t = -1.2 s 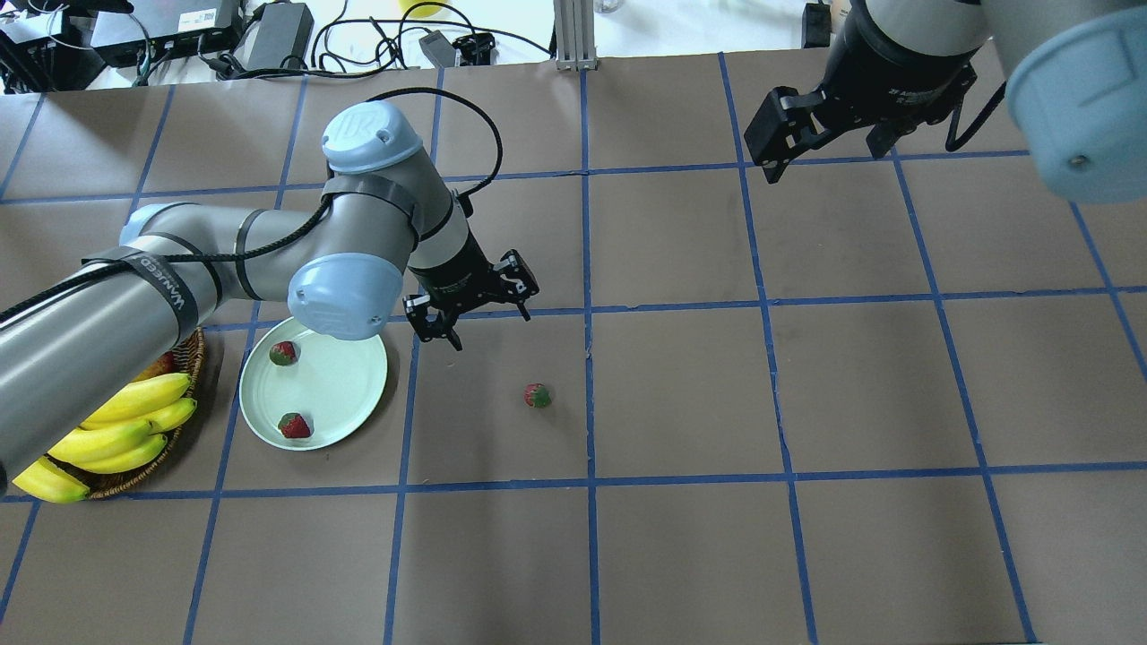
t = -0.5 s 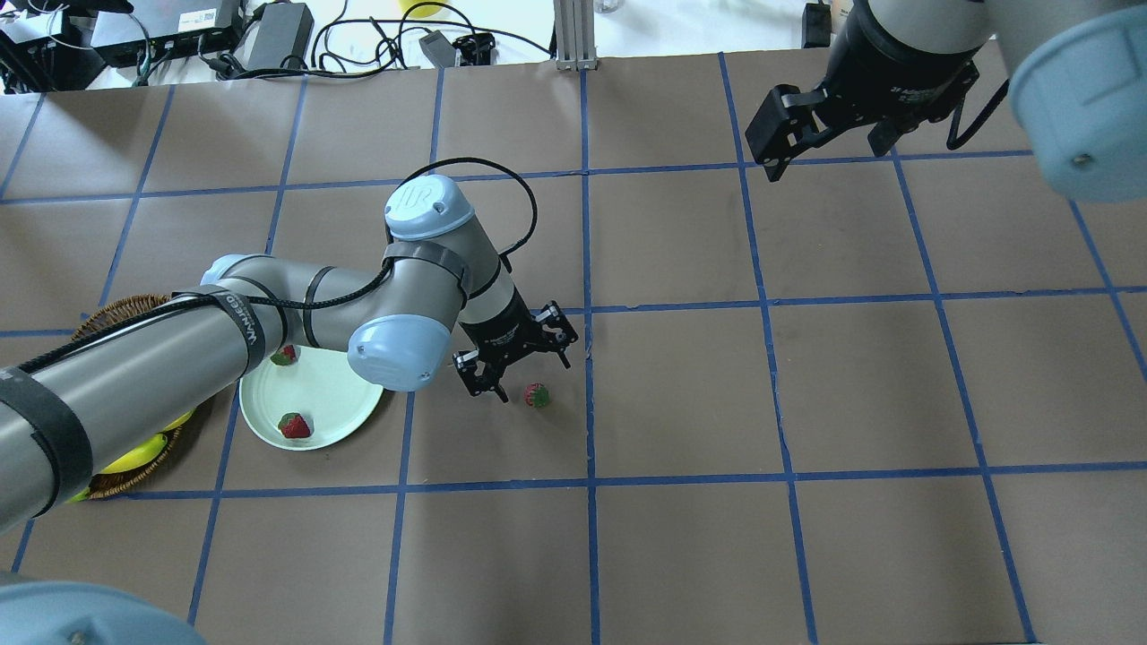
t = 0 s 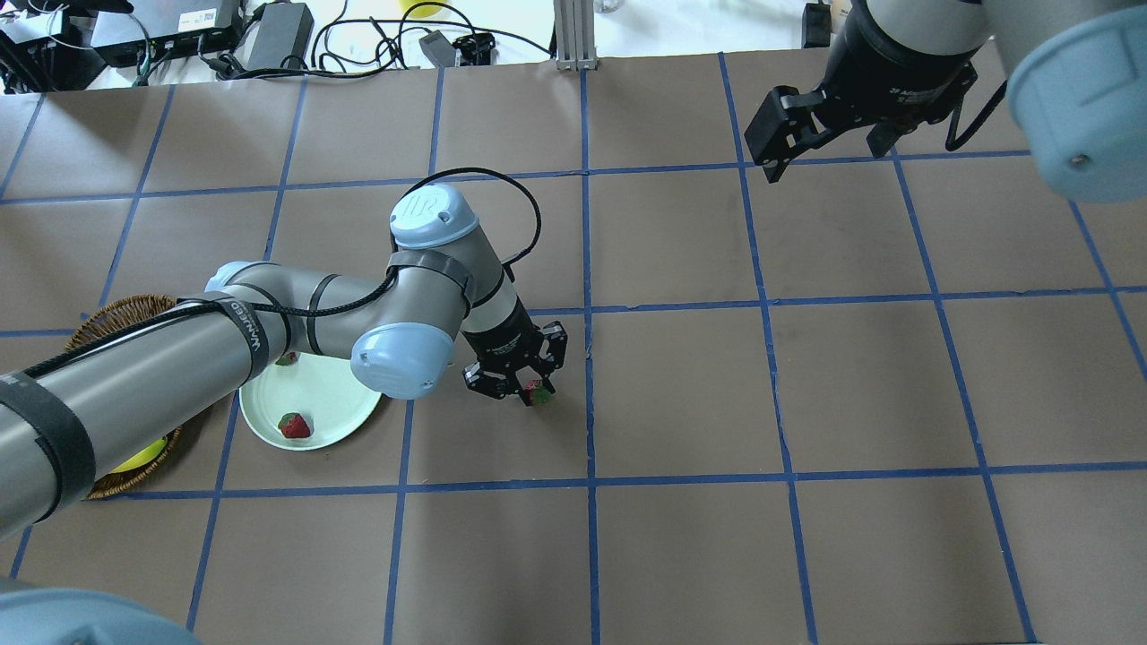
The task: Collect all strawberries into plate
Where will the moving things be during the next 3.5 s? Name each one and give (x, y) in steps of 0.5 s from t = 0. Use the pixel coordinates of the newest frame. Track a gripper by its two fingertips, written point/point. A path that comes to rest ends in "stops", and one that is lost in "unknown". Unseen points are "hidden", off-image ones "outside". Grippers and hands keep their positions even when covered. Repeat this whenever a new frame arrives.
red strawberry: (536, 392) (457, 325) (352, 311) (325, 338) (311, 354) stops
robot's left gripper: (528, 398)/(548, 387) (454, 335)/(476, 329) (340, 319)/(363, 314) (318, 346)/(345, 341) (292, 304)/(354, 292) (290, 236)/(364, 221) (254, 200)/(339, 184) (209, 206)/(305, 192)

